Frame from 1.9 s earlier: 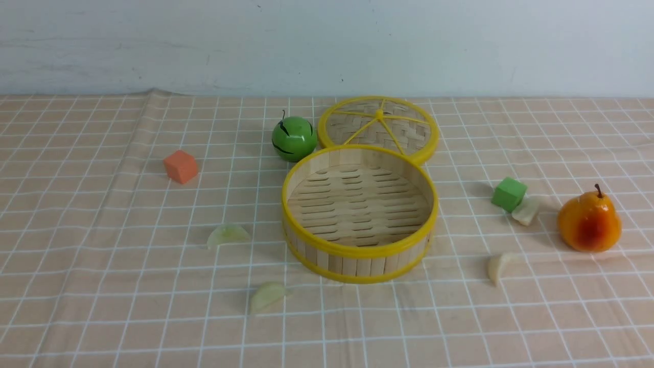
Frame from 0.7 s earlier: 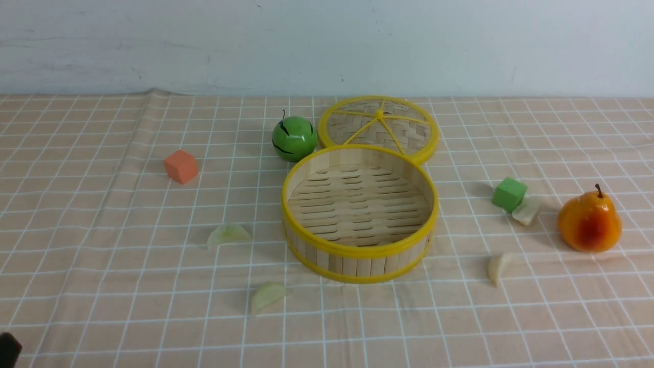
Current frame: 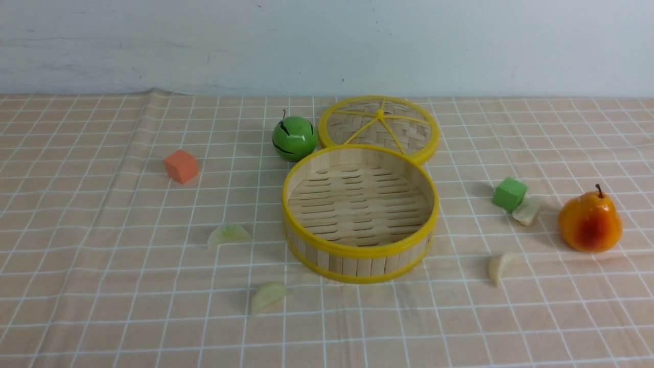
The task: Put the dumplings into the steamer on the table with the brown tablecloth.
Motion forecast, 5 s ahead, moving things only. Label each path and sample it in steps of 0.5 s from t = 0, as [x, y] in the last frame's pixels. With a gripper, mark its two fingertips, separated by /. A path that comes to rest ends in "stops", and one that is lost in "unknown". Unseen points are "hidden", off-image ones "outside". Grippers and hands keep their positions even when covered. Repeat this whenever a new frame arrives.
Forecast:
pale green dumpling: [228, 236] [228, 236] [228, 236] [228, 236] [254, 216] [298, 182] [314, 182] [307, 198] stops
pale green dumpling: [268, 296] [268, 296] [268, 296] [268, 296] [268, 296] [268, 296] [268, 296] [268, 296] [268, 296] [268, 289] [268, 279]
robot's left gripper: outside [32, 209]/[32, 209] [169, 229]/[169, 229] [210, 191]/[239, 193] [243, 218]/[257, 229] [272, 181]/[285, 184] [319, 171]/[333, 173] [315, 165]/[345, 164] [278, 173]/[308, 177] [275, 272]/[297, 282] [283, 268]/[298, 275]
robot's right gripper: outside outside [557, 309]/[558, 309] [515, 331]/[516, 330] [498, 335]/[499, 334] [496, 338]/[498, 336] [493, 328]/[495, 327] [493, 329]/[496, 328] [493, 329]/[496, 327] [487, 326]/[491, 324] [486, 324]/[490, 321]

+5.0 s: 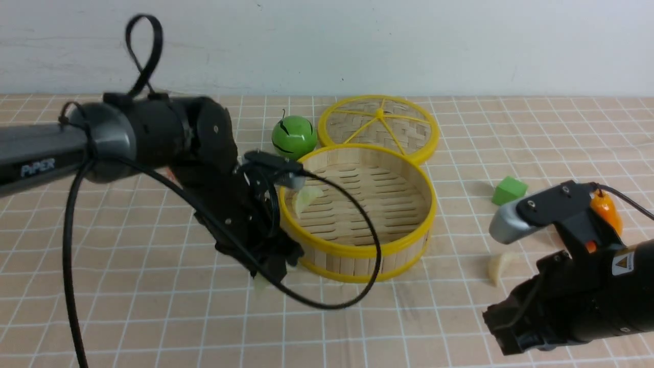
pale green dumpling: [268, 279] [302, 248] [324, 229] stops
robot's left gripper: [283, 268]/[298, 275] [331, 189]/[347, 190] [326, 206]/[355, 207] [292, 76]/[302, 78] [104, 63]/[104, 63] [43, 251]/[43, 251] [63, 288]/[63, 289] [62, 288]/[62, 288] [62, 287]/[62, 287] [68, 289]/[69, 289] [69, 289]/[70, 289]
robot's right gripper: [486, 324]/[490, 321] [484, 319]/[488, 316] [483, 320]/[488, 317] [481, 318]/[487, 315] [472, 333]/[483, 329] [521, 274]/[559, 273] [490, 238]/[523, 236] [506, 188]/[539, 190] [511, 199]/[540, 200] [513, 209]/[540, 211] [510, 201]/[544, 206]

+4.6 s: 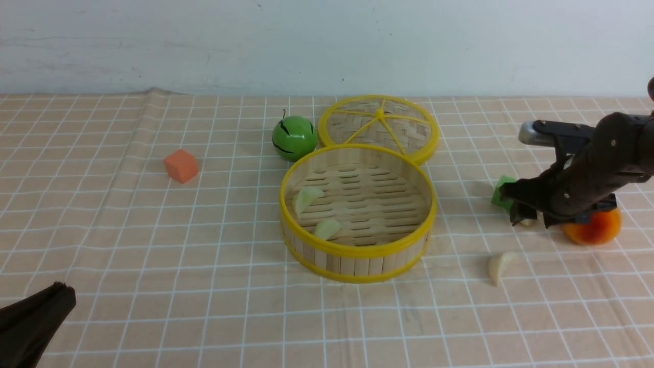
white dumpling: [527, 216] [527, 212] [516, 216] [522, 215] [527, 216] [532, 218] [535, 220] [532, 220] [520, 186] [391, 184] [355, 192]
robot's left gripper: [69, 289]/[70, 289] [69, 288]/[69, 289] [73, 289]/[73, 289] [82, 291]/[83, 291] stops
robot's right gripper: [511, 216]/[542, 219] [510, 199]/[543, 204] [507, 211]/[520, 211] [497, 206]/[526, 211] [498, 206]/[526, 202] [504, 216]/[522, 211] [503, 220]/[533, 210] [511, 217]/[526, 212] [519, 182]/[533, 179] [378, 169]/[390, 166] [345, 194]/[364, 190]

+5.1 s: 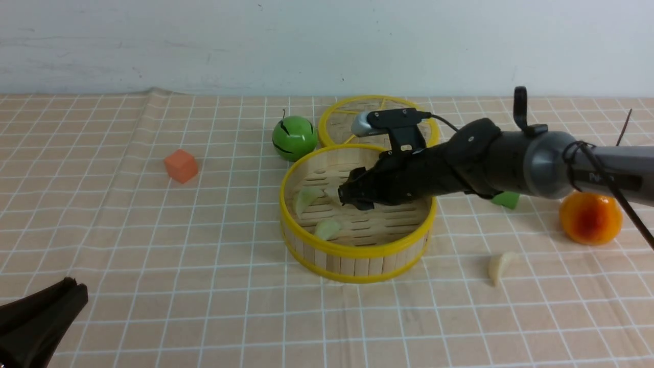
cream dumpling: [500, 267] [500, 267] [495, 266] [453, 244] [411, 222] [370, 200] [364, 213] [358, 225] stops
robot's right gripper: [341, 197]/[366, 192] [411, 140]/[438, 137] [488, 265]/[518, 262] [474, 273]/[499, 271] [486, 229]/[498, 227] [369, 209]/[379, 203] [350, 221]/[376, 206] [451, 132]/[466, 121] outside outside outside

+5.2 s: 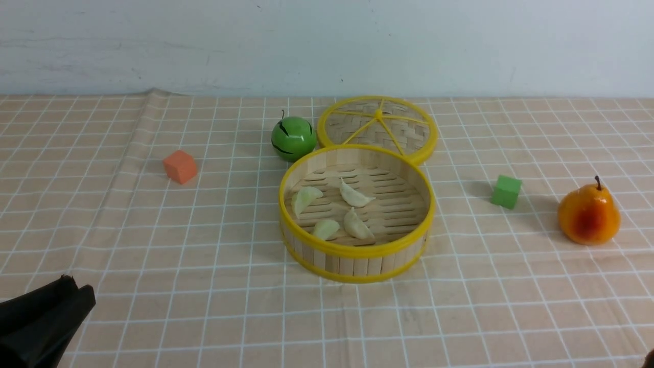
robot's left gripper: [76, 281]/[92, 289] [76, 281]/[93, 289] [75, 281]/[93, 289] [75, 281]/[94, 290] [74, 280]/[94, 290] [72, 281]/[94, 291] outside outside outside stops
robot's right gripper: [653, 362]/outside outside outside outside outside outside outside stops

